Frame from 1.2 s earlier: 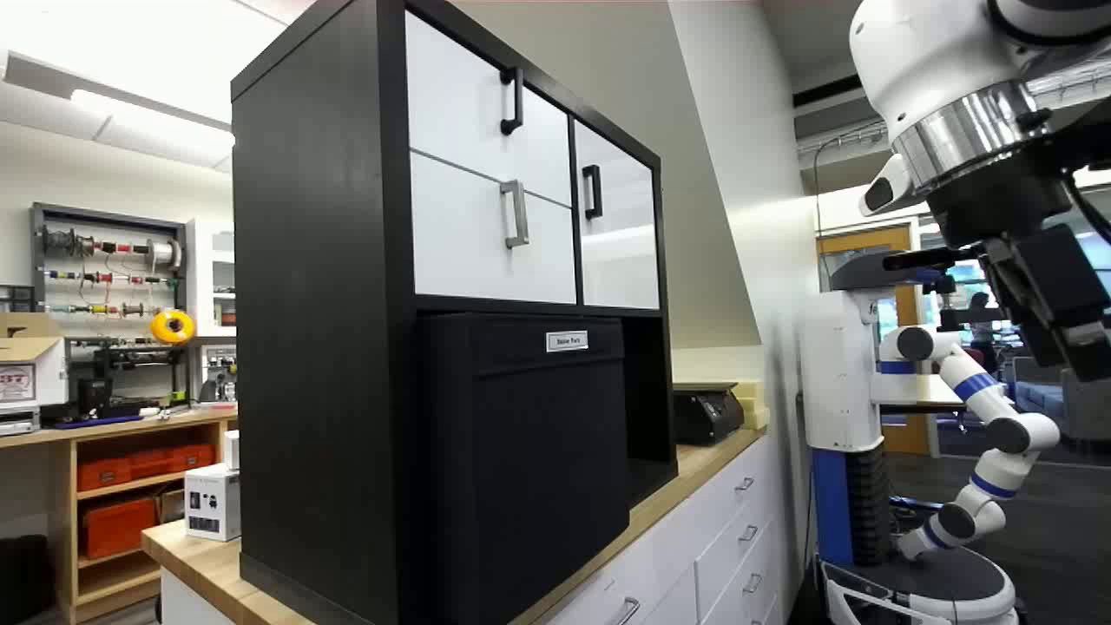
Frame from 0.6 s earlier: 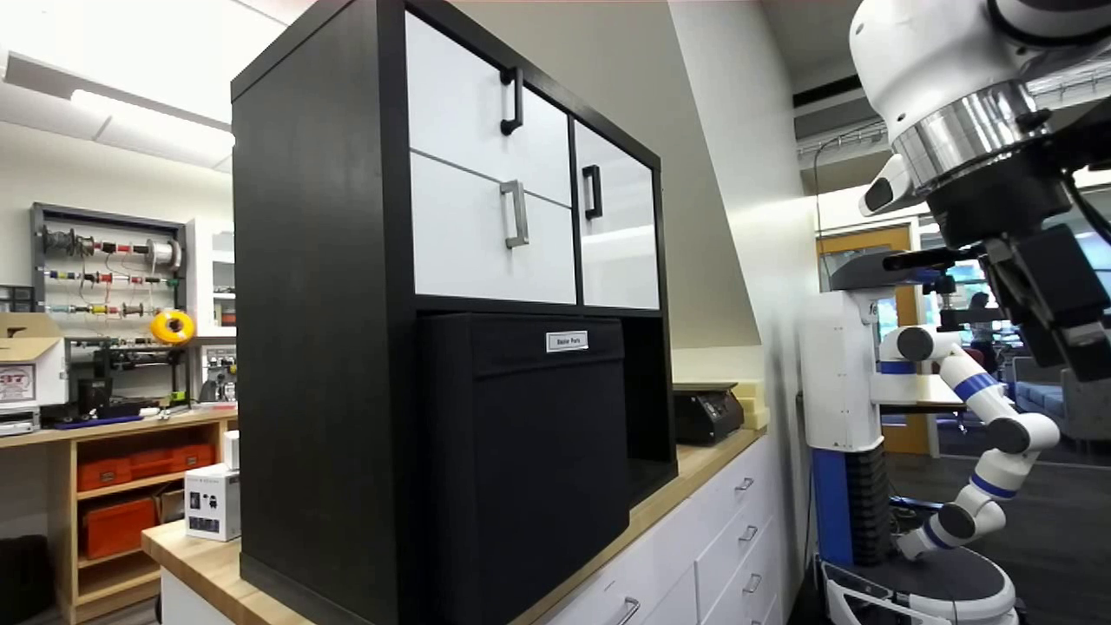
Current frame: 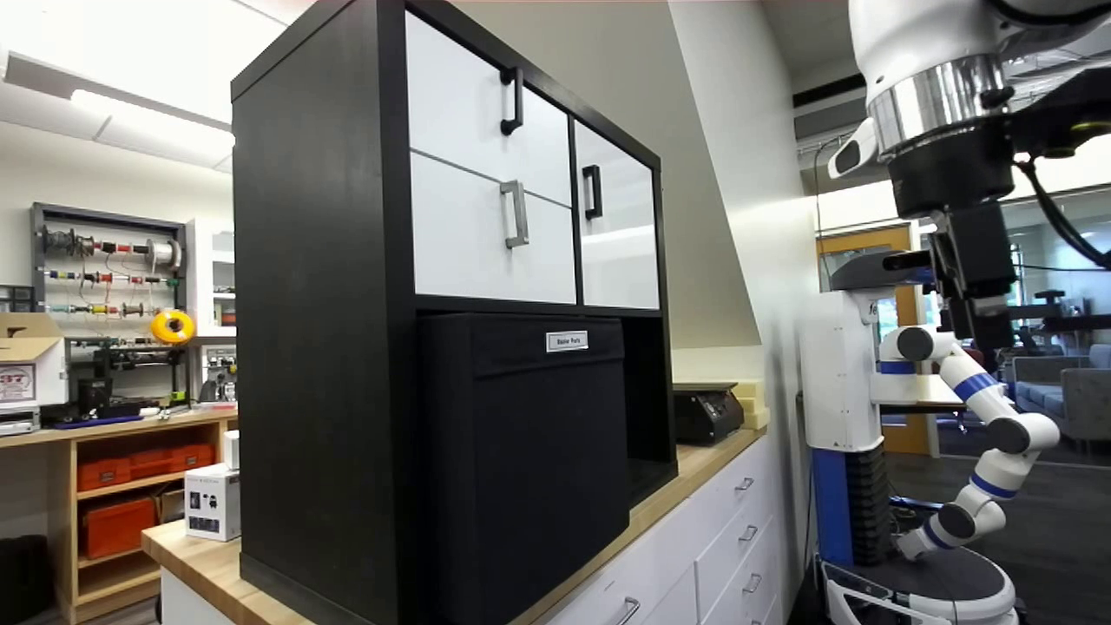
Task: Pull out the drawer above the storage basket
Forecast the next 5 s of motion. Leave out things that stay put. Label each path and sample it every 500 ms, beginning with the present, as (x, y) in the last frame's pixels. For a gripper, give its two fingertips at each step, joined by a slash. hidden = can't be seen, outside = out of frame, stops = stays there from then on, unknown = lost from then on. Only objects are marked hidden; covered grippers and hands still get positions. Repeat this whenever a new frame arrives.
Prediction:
gripper: (970, 338)/(993, 348) (843, 297)/(838, 300) (787, 284)/(771, 283) (782, 286)/(766, 286) (723, 271)/(701, 269) (659, 249)/(631, 247) (607, 233)/(573, 228) (572, 221)/(536, 214) (548, 211)/(511, 201) (527, 218)/(507, 213) (524, 218)/(518, 217)

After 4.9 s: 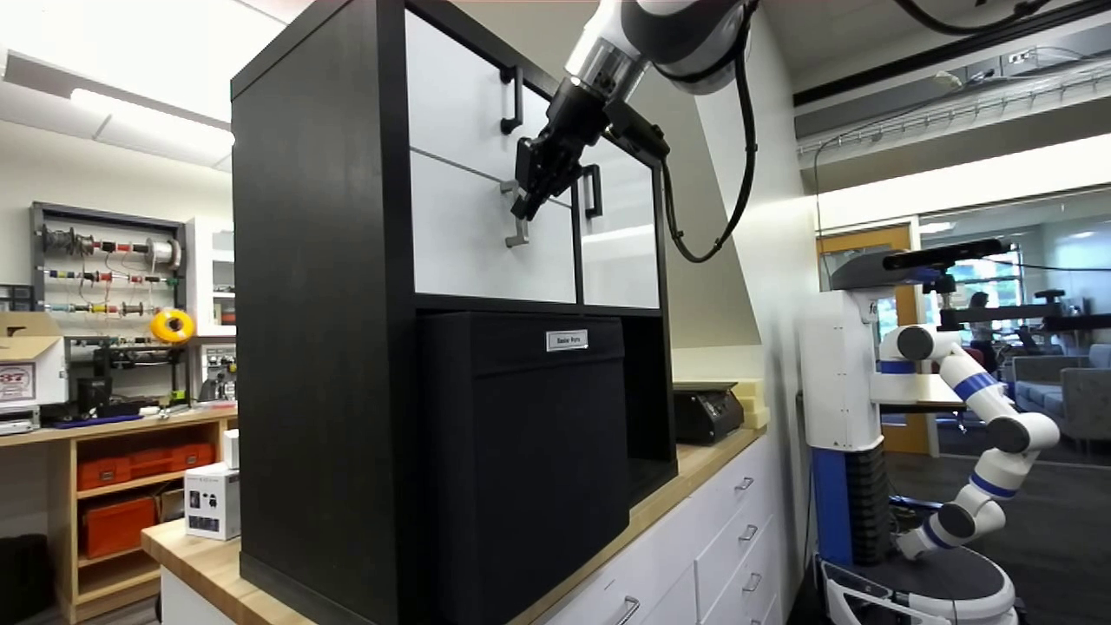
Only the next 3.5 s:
white drawer with silver handle: (493, 231) (493, 231) (501, 226) (523, 219) (548, 211) (560, 207) (572, 203) (578, 201)
gripper: (524, 218)/(518, 217) (524, 218)/(518, 217) (537, 214)/(532, 213) (578, 202)/(573, 201) (627, 190)/(623, 188) (669, 182)/(665, 179) (682, 181)/(678, 178) (722, 250)/(705, 246)

